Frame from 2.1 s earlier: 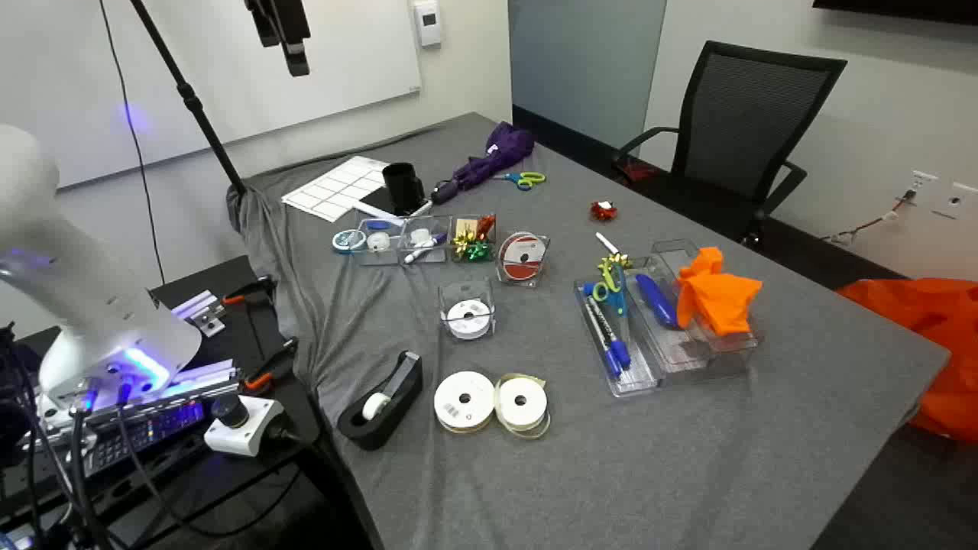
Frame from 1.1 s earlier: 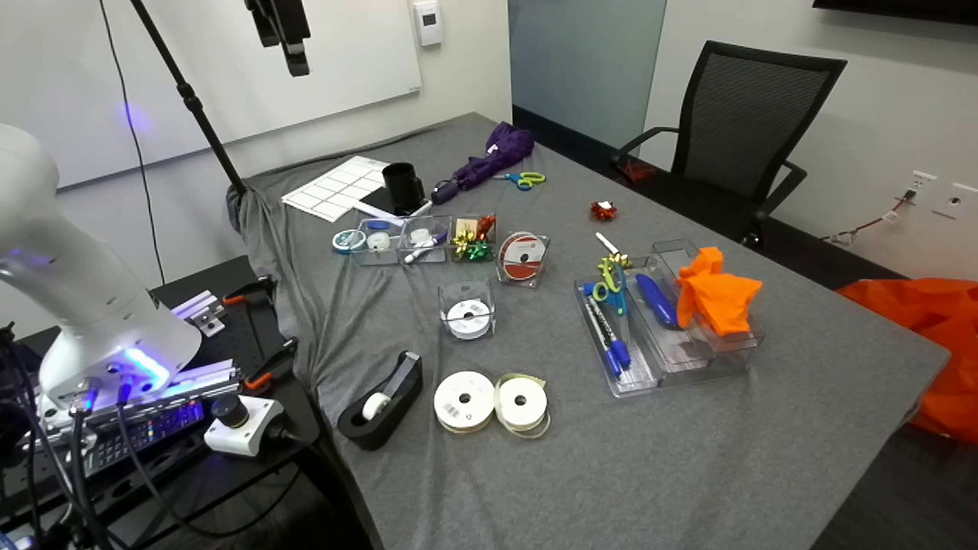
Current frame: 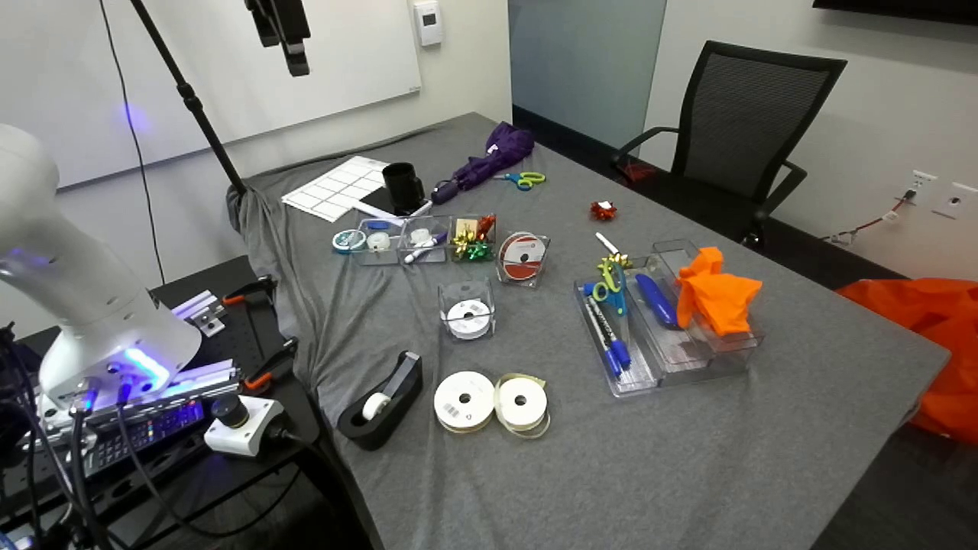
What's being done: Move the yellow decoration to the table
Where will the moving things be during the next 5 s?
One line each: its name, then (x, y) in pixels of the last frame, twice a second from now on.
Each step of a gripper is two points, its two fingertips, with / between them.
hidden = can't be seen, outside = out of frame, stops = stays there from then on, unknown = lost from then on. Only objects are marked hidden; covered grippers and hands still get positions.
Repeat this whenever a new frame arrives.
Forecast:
gripper: (302, 71)/(274, 45) (306, 72)/(278, 46) (359, 96)/(332, 67) (407, 140)/(382, 113) (414, 149)/(389, 123) (434, 175)/(411, 152) (457, 193)/(435, 171) (478, 209)/(458, 186) (479, 216)/(459, 193) (479, 224)/(459, 202) (473, 241)/(456, 221)

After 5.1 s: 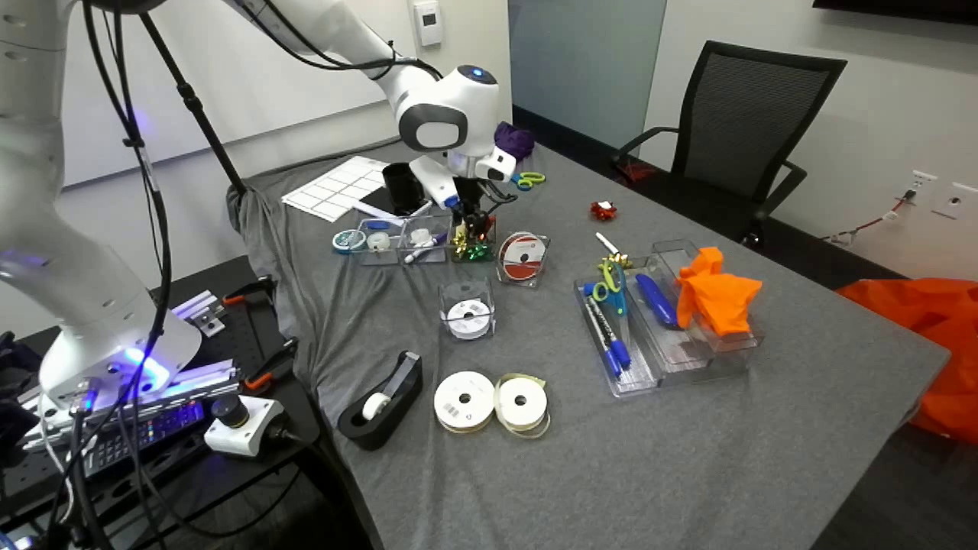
gold gift bow: (466, 241) (466, 241) (467, 243) (469, 236) (473, 212) (484, 188) (494, 175) (514, 164) (553, 154) (584, 203) (609, 222)
gripper: (472, 243)/(458, 226) (475, 246)/(462, 230) (473, 247)/(467, 240) (474, 238)/(474, 237) (473, 215)/(473, 215) (493, 188)/(492, 188) (501, 174)/(500, 174) (507, 162)/(507, 162) (560, 153)/(560, 153) (587, 207)/(587, 207) (600, 231)/(601, 229)

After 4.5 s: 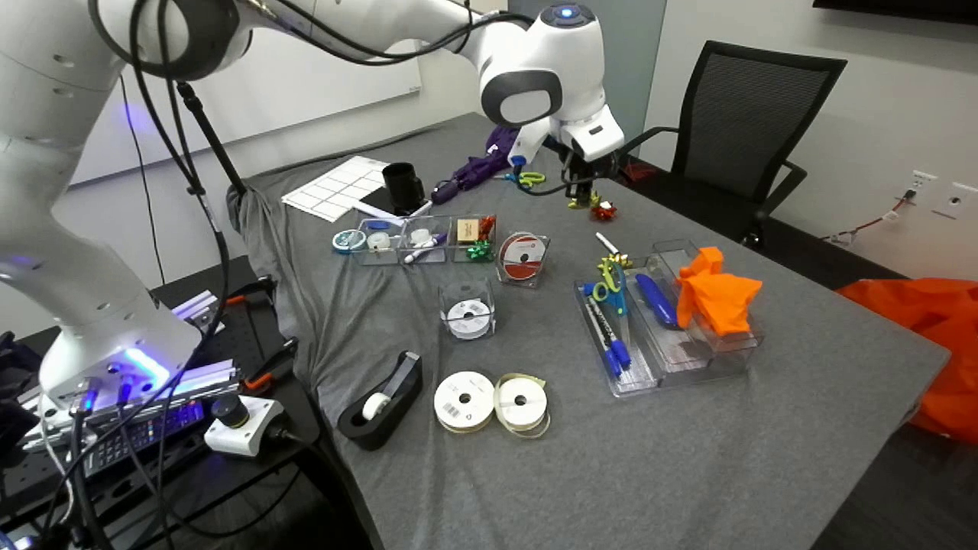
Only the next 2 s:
gold gift bow: (582, 202) (607, 221) (633, 239) (649, 252) (649, 252)
gripper: (586, 204)/(586, 203) (600, 229)/(600, 228) (602, 237)/(610, 218) (601, 230)/(605, 198) (571, 211)/(563, 179)

